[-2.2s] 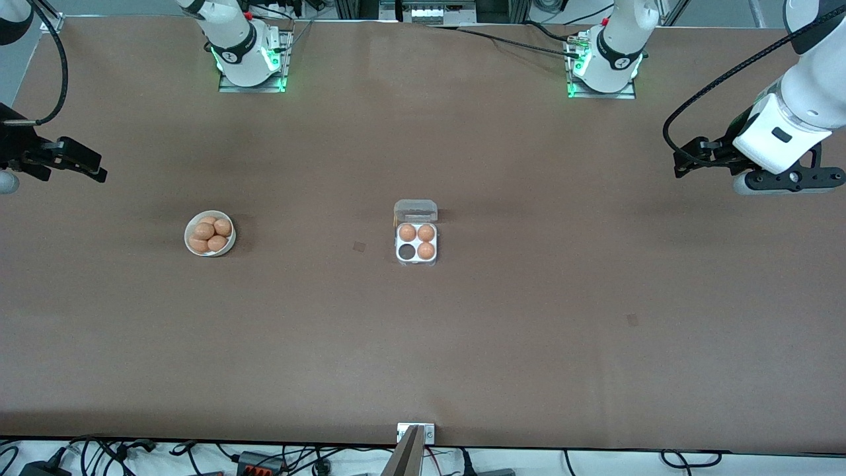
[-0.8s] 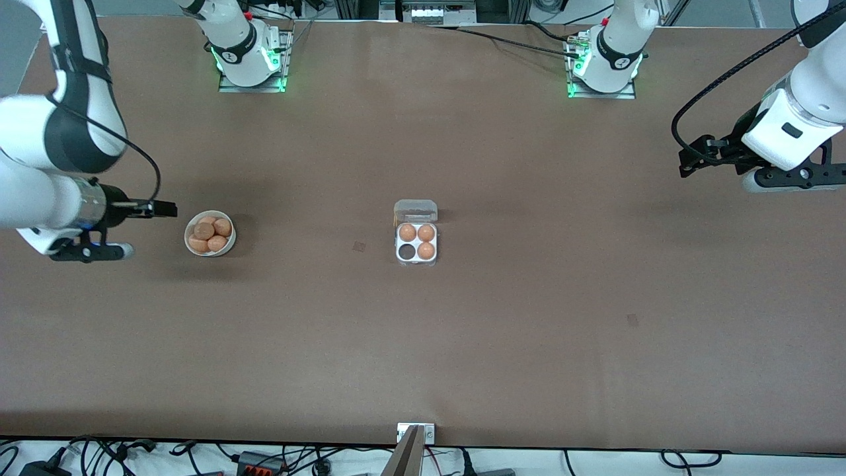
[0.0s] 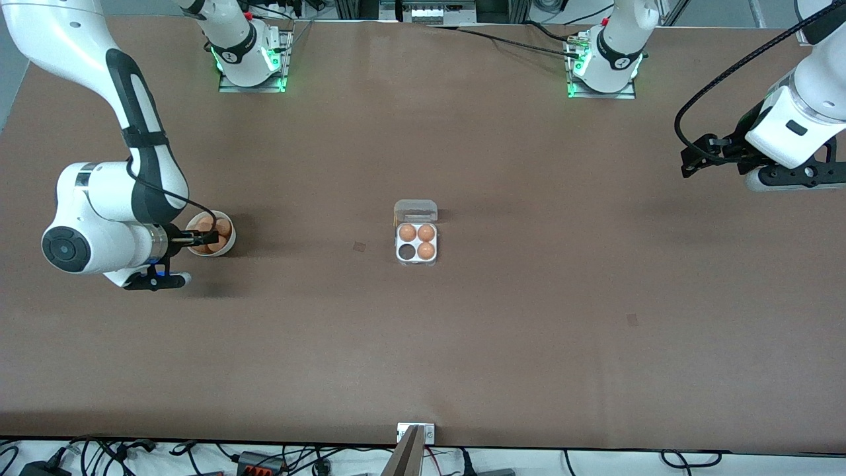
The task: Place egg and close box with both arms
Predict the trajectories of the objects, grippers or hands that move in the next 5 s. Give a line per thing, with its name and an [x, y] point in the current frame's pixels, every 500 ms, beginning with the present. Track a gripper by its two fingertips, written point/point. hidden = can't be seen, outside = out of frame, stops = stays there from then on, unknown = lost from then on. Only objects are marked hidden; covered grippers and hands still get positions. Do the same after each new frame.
robot's right gripper: [176, 238]/[213, 236] [178, 236]/[214, 236] [184, 233]/[214, 232] [188, 233]/[215, 232] [194, 232]/[211, 232] [178, 240]/[197, 239] [255, 266]/[275, 261] [339, 274]/[358, 271] [376, 260]/[394, 258] [394, 256]/[412, 254] [396, 254]/[413, 253]

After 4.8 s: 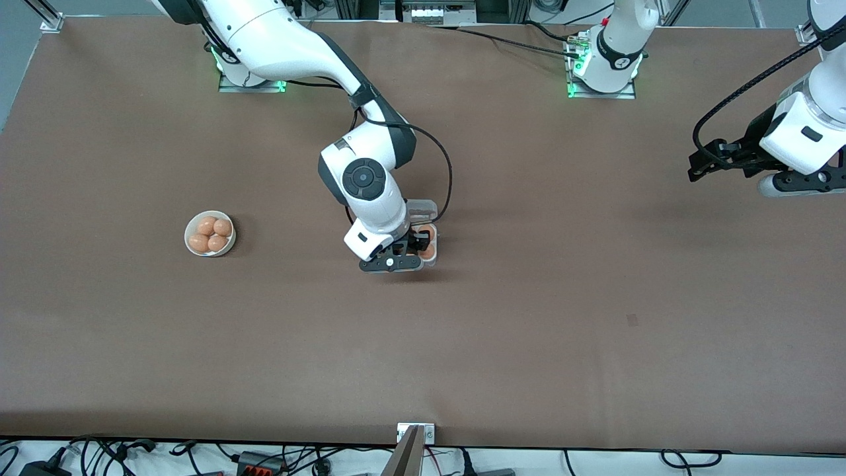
robot's left gripper: [692, 177]/[743, 173] [691, 177]/[742, 174] [683, 175]/[732, 172] [695, 175]/[709, 174] [702, 174]/[702, 174] [658, 168]/[658, 168] [583, 161]/[583, 161] [507, 163]/[507, 163] [451, 179]/[451, 179] [435, 184]/[435, 184] [421, 185]/[422, 185]
robot's right gripper: [396, 255]/[414, 254] [395, 254]/[412, 253] [395, 250]/[413, 250] [393, 249]/[416, 248] [363, 252]/[402, 253] [250, 254]/[295, 263] [154, 264]/[202, 273] [65, 253]/[110, 263] [33, 223]/[85, 228] [50, 190]/[100, 193] [51, 180]/[101, 183]

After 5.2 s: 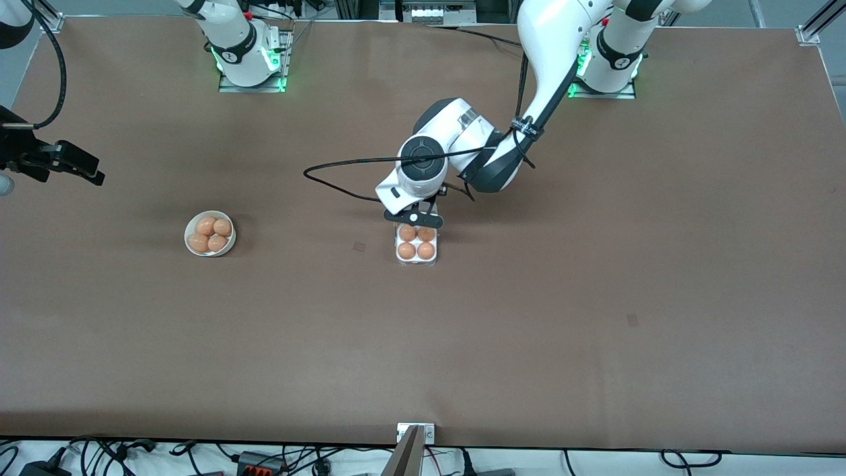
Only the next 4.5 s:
robot's left gripper: [417, 190]/[417, 190] [406, 207]/[407, 207] [402, 226]/[403, 226] [443, 218]/[443, 219] [561, 222]/[561, 222] [671, 199]/[672, 199] [666, 188]/[678, 190] [691, 188]/[738, 194] [707, 198]/[763, 203] [706, 199]/[759, 200]
robot's right gripper: [49, 178]/[99, 181] [51, 174]/[101, 177] [63, 172]/[112, 175] [63, 171]/[113, 173] [65, 170]/[115, 172] [58, 166]/[109, 168] [56, 166]/[107, 168] [54, 167]/[106, 169] [54, 166]/[105, 168] [51, 158]/[103, 160]

